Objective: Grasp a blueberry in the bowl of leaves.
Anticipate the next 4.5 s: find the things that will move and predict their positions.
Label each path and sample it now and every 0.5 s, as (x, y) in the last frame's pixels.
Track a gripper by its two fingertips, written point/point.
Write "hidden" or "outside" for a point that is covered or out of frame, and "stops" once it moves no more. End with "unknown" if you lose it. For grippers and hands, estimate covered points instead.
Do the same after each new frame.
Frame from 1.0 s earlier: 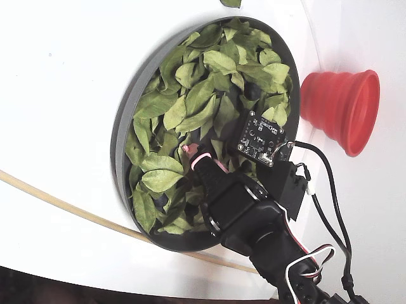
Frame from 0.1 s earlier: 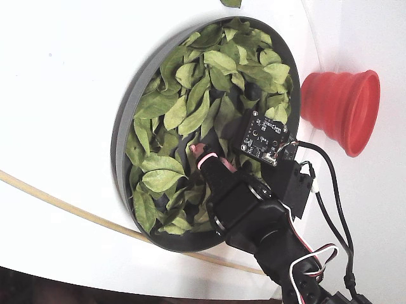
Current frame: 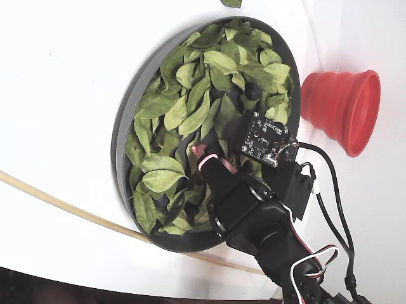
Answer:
gripper: (216, 161)/(210, 156) (221, 168)/(215, 163) (240, 167)/(235, 162) (253, 162)/(248, 156) (250, 157)/(245, 150) (250, 152)/(244, 144) (243, 153)/(237, 145) (242, 151)/(238, 145) (239, 153)/(237, 150) (247, 153)/(245, 150)

